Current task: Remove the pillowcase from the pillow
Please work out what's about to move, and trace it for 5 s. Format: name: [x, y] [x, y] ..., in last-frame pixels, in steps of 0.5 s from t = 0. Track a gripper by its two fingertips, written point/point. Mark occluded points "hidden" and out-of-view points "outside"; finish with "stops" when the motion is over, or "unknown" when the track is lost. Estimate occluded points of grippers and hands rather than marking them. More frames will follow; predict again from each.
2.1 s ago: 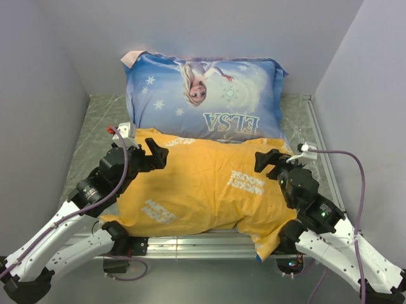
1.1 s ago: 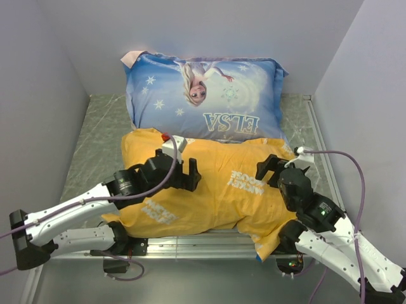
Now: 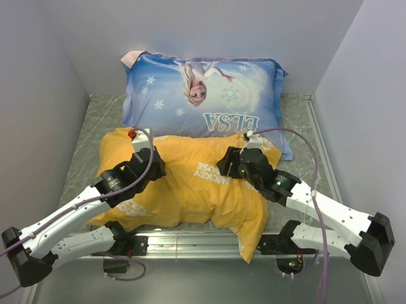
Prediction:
yellow and blue pillowcase: [185, 184] [184, 184] [184, 184] [184, 184] [184, 184] [184, 184] [183, 184] [178, 182] [170, 180] stops
robot's left gripper: [162, 163]/[164, 163] [172, 151]/[191, 153] [224, 156]/[242, 165] [233, 165]/[233, 165] [215, 164]/[215, 164] [210, 168]/[210, 168] [210, 167]/[210, 167] [178, 150]/[178, 150] [167, 155]/[167, 155] [174, 154]/[174, 154] [175, 153]/[175, 153]
robot's right gripper: [218, 163]/[231, 164] [243, 165]/[260, 169] [246, 178]/[257, 181] [244, 177]/[258, 182] [240, 178]/[255, 182] [235, 174]/[250, 176] [237, 171]/[239, 171] [263, 173]/[263, 173] [258, 174]/[259, 175] [248, 172]/[258, 175] [235, 191]/[239, 191]

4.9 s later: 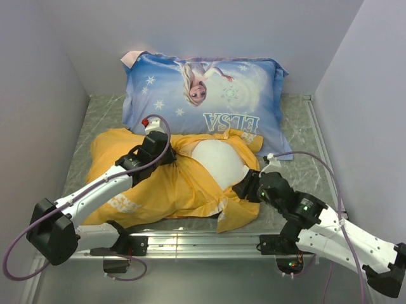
yellow and blue pillowcase: [171, 180] [173, 181] [174, 181] [174, 181] [173, 180] [172, 177] [172, 167] [177, 164] [181, 161] [180, 156] [176, 158]
white pillow: [174, 177] [175, 177] [176, 179] [176, 179] [175, 178] [174, 175] [174, 165] [177, 161] [181, 157] [178, 153] [176, 155]
robot's left gripper: [175, 153]/[175, 153] [178, 153]/[178, 153] [173, 140]/[192, 141] [224, 151]/[243, 163] [220, 167]/[232, 176] [221, 154]/[221, 154] [215, 139]/[215, 139] [212, 132]/[212, 132] [202, 133]/[202, 133] [174, 121]/[175, 121] [181, 128]/[182, 128]
robot's right gripper: [233, 187]/[243, 188] [239, 202]/[239, 202] [234, 204]/[234, 204] [236, 203]/[236, 203] [239, 201]/[239, 201] [236, 188]/[248, 191] [240, 187]/[253, 188] [258, 183]/[258, 183] [261, 177]/[261, 177] [274, 176]/[274, 176] [266, 159]/[266, 159]

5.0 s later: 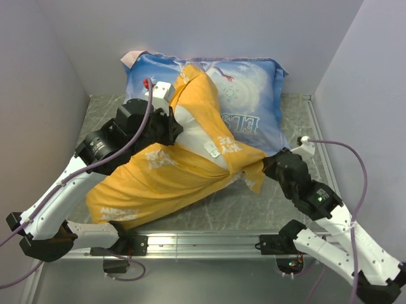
yellow and blue pillowcase: [176, 158] [168, 166] [170, 166] [169, 167] [169, 166] [168, 167] [166, 173] [162, 182] [160, 186] [158, 188] [156, 190]
white pillow: [176, 155] [170, 162] [170, 163] [170, 164] [170, 164] [171, 165] [171, 171] [167, 182] [165, 186] [163, 188] [162, 190]
robot's left gripper: [181, 128]/[182, 128] [187, 135]/[187, 135] [190, 133]/[190, 133] [193, 133]/[193, 133] [193, 134]/[193, 134] [184, 132]/[184, 132] [197, 146]/[197, 146] [194, 169]/[194, 169] [194, 175]/[194, 175] [194, 179]/[195, 179] [192, 187]/[192, 187]
robot's right gripper: [266, 159]/[266, 159] [239, 168]/[249, 171] [249, 159]/[260, 161] [226, 168]/[241, 166] [247, 163]/[247, 163] [249, 163]/[249, 163] [222, 169]/[229, 170] [242, 165]/[255, 167] [220, 174]/[235, 171] [231, 164]/[231, 164] [243, 154]/[243, 154]

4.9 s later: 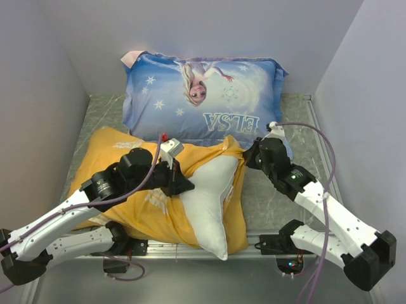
yellow and blue pillowcase: [157, 190] [153, 191] [151, 188] [158, 183] [162, 180] [164, 181] [167, 180] [183, 175] [197, 162] [207, 156] [221, 161]
white pillow: [162, 190] [160, 190] [164, 182] [171, 177] [176, 176] [179, 177] [182, 177] [196, 168] [211, 151] [223, 141] [241, 136]
robot's left gripper: [194, 186]/[194, 186] [186, 179]/[186, 179] [195, 147]/[196, 147] [204, 141]/[204, 141] [212, 141]/[212, 141] [222, 145]/[222, 145] [229, 149]/[229, 149] [216, 135]/[232, 140] [168, 151]/[183, 149] [182, 172]/[184, 172] [178, 176]/[178, 176]
robot's right gripper: [245, 153]/[245, 153] [232, 160]/[232, 160] [223, 158]/[234, 161] [246, 145]/[258, 149] [231, 164]/[243, 165] [230, 169]/[240, 170] [228, 169]/[239, 171] [247, 151]/[248, 151] [260, 119]/[261, 119] [266, 106]/[268, 107] [286, 95]/[288, 95]

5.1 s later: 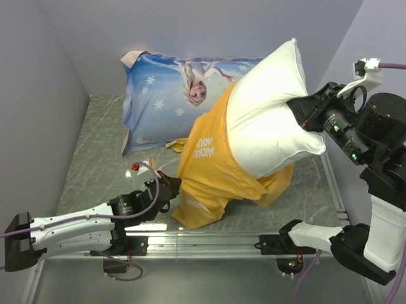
yellow and blue pillowcase: [225, 162] [234, 170] [241, 172] [239, 173] [228, 169] [220, 168] [221, 167] [223, 164] [245, 167] [252, 173] [258, 178]
white pillow: [246, 134] [263, 135] [269, 132] [247, 129] [217, 127] [200, 130] [199, 135] [200, 140] [208, 165] [216, 183] [217, 187]
robot's left gripper: [179, 179]/[179, 179] [183, 181]/[183, 181] [195, 183]/[195, 183] [196, 176]/[209, 178] [159, 134]/[178, 137] [148, 97]/[175, 93] [157, 90]/[183, 86] [157, 105]/[159, 105] [153, 145]/[161, 144] [148, 161]/[168, 158] [158, 156]/[176, 152]
robot's right gripper: [293, 99]/[295, 99] [311, 106]/[314, 106] [312, 101]/[314, 102] [262, 95]/[263, 95] [201, 97]/[203, 97] [176, 113]/[178, 113] [170, 118]/[172, 117] [156, 128]/[174, 123] [234, 116]/[253, 119] [215, 133]/[233, 134] [213, 153]/[213, 153]

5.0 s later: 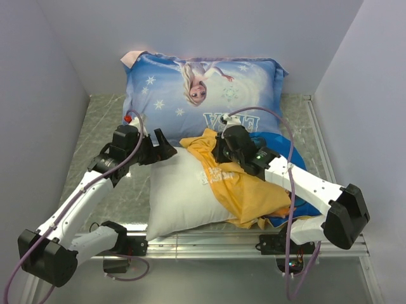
yellow and blue pillowcase: [259, 179] [259, 179] [260, 179] [251, 176] [246, 175] [245, 170] [234, 146] [240, 158] [229, 161] stops
white pillow: [217, 187] [216, 186] [206, 182] [199, 177] [198, 177] [194, 171] [174, 148] [169, 169] [164, 171] stops
robot's left gripper: [158, 156]/[176, 152] [173, 162]/[173, 162] [157, 152]/[157, 152] [153, 149]/[153, 149] [152, 148]/[152, 148] [153, 143]/[153, 143] [122, 115]/[122, 115] [117, 142]/[117, 142] [111, 147]/[117, 141] [117, 137]/[134, 129] [147, 170]/[166, 163]
robot's right gripper: [213, 153]/[213, 153] [220, 145]/[220, 145] [261, 125]/[261, 125] [196, 140]/[206, 139] [269, 124]/[287, 132] [276, 153]/[277, 153] [307, 125]/[307, 125] [315, 131]/[315, 131] [288, 138]/[288, 138] [275, 133]/[289, 141] [237, 175]/[251, 177]

